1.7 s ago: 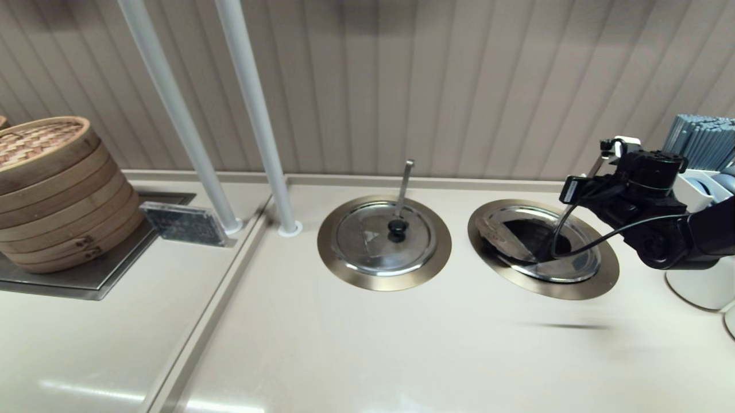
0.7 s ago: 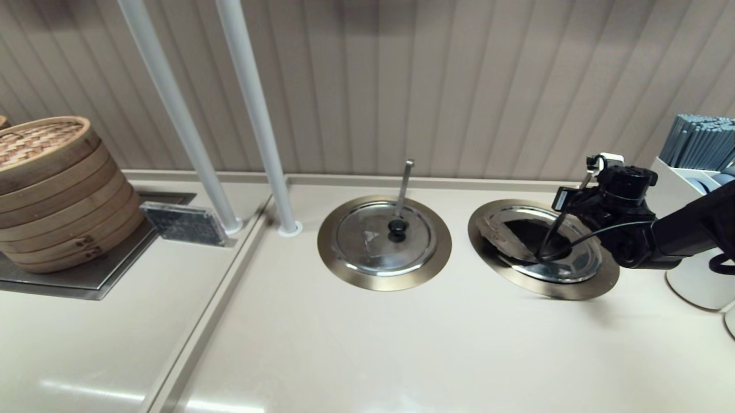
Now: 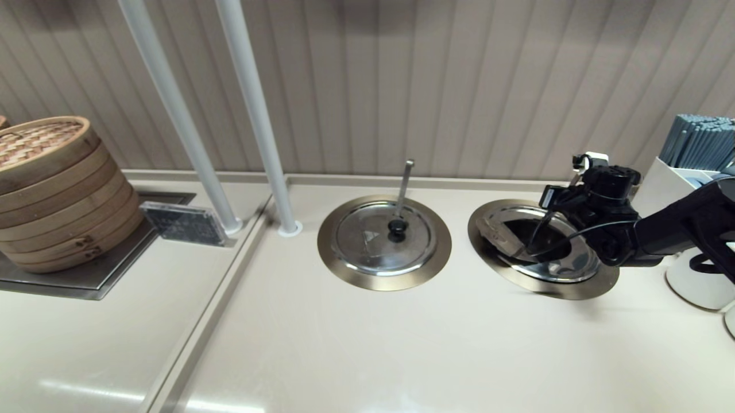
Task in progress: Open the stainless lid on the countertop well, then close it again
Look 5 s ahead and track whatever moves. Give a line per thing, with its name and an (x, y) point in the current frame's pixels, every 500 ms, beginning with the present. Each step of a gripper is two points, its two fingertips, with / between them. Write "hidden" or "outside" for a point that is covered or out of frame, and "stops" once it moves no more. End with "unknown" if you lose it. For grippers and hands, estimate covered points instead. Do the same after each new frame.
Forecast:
robot's right gripper: (536, 193)/(543, 194) (525, 193)/(556, 198) (512, 213)/(553, 217) (518, 223)/(565, 227) (518, 194)/(563, 205) (502, 198)/(546, 208) (480, 204)/(522, 213) (502, 201)/(545, 210) (507, 195)/(548, 205) (505, 200)/(548, 210) (522, 208)/(570, 218)

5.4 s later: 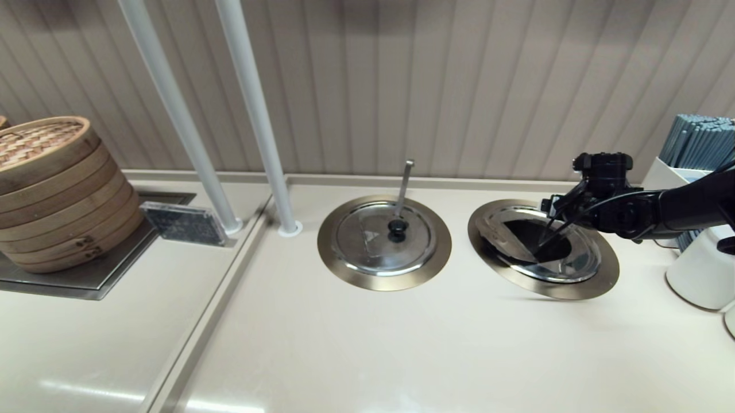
robot's right gripper: (526, 212)/(576, 220) (538, 226)/(591, 233) (535, 235)/(589, 242) (542, 231)/(602, 229) (508, 244)/(561, 229) (479, 257)/(524, 230) (477, 259)/(522, 232) (485, 248)/(532, 223) (500, 228)/(551, 206) (539, 195)/(598, 177) (540, 179)/(604, 174)

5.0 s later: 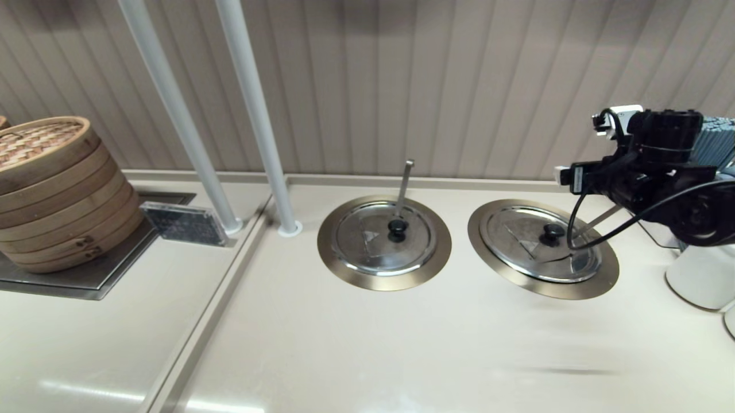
robot's right gripper: (540, 179)/(604, 174) (546, 193)/(607, 211) (542, 214)/(599, 232) (556, 214)/(614, 233) (550, 208)/(605, 226) (545, 202)/(598, 219) (538, 207)/(589, 222) (520, 197)/(569, 210) (516, 201)/(564, 214) (518, 209)/(569, 222) (531, 208)/(582, 222)

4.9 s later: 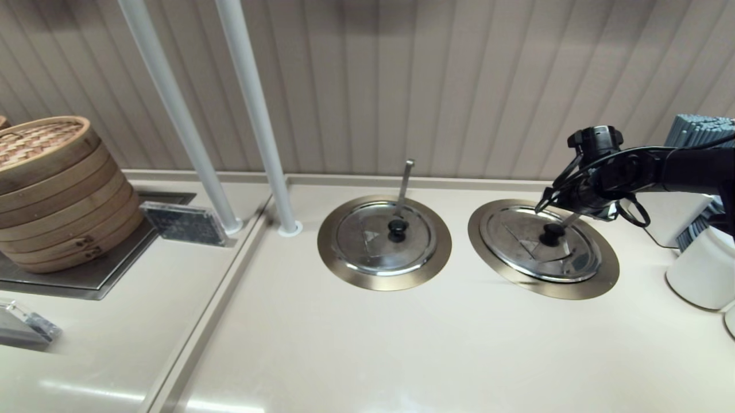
long-handled metal ladle: (558, 231) (557, 229) (555, 226) (549, 223) (543, 219) stops
robot's right gripper: (530, 208)/(581, 222) (528, 201)/(577, 215) (525, 196)/(572, 210) (510, 200)/(556, 213) (503, 201)/(548, 213) (515, 202)/(566, 214) (564, 185)/(595, 193) outside outside outside outside

